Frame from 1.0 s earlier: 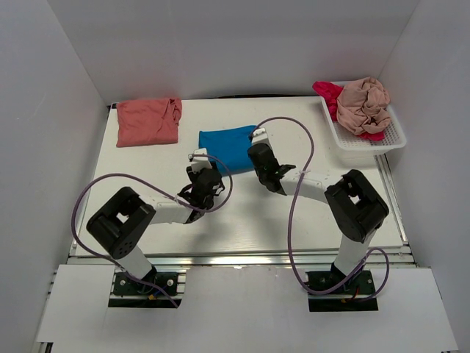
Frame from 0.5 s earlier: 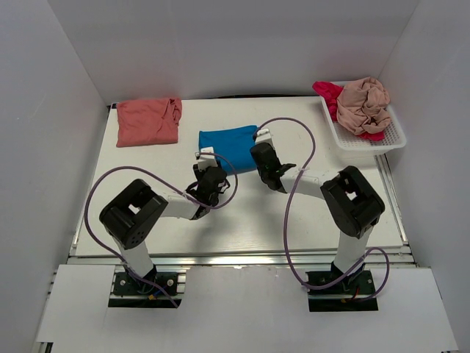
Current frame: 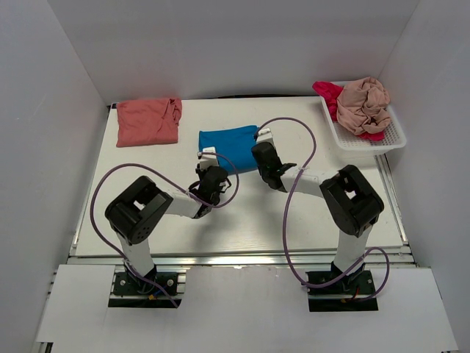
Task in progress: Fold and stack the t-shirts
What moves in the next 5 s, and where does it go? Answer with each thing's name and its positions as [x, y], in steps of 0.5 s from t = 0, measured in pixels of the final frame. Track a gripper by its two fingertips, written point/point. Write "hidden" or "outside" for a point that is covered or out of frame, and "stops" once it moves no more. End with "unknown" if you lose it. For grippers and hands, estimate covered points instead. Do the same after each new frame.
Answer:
robot's left gripper: [209, 172]/[217, 171] [211, 169]/[211, 169] [208, 167]/[208, 167] [208, 166]/[208, 166] [208, 166]/[208, 166] [205, 165]/[205, 165] [195, 163]/[195, 163] [196, 163]/[196, 163] [196, 163]/[196, 163] [196, 163]/[196, 163] [180, 167]/[180, 167]
robot's right gripper: [267, 162]/[270, 161] [267, 162]/[269, 161] [266, 158]/[271, 157] [262, 156]/[266, 155] [263, 160]/[266, 159] [266, 159]/[266, 159] [268, 160]/[269, 160] [250, 169]/[258, 167] [246, 172]/[253, 171] [251, 171]/[251, 171] [262, 162]/[262, 162]

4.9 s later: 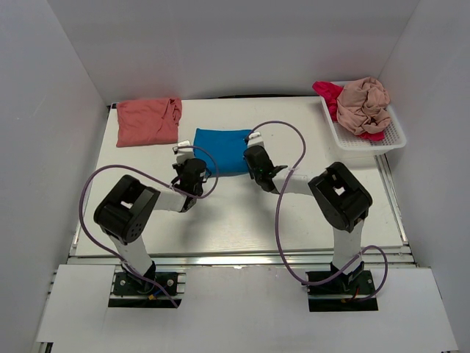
folded blue t-shirt: [222, 153] [227, 153] [231, 154] [231, 154] [231, 154] [231, 154] [231, 154] [231, 154] [230, 154] [238, 155] [244, 157]
robot's left gripper: [186, 166]/[186, 166] [184, 166]/[184, 166] [196, 164]/[196, 164] [219, 171]/[219, 171] [222, 173]/[222, 173] [225, 175]/[225, 175] [220, 185]/[220, 185] [224, 161]/[224, 161] [231, 161]/[231, 161] [213, 158]/[213, 158] [205, 142]/[214, 139]
robot's right gripper: [258, 165]/[258, 165] [270, 160]/[270, 160] [266, 164]/[276, 162] [263, 162]/[273, 160] [265, 162]/[275, 160] [266, 162]/[276, 160] [266, 161]/[277, 159] [263, 156]/[275, 153] [243, 138]/[255, 135] [250, 156]/[262, 154] [252, 140]/[267, 137]

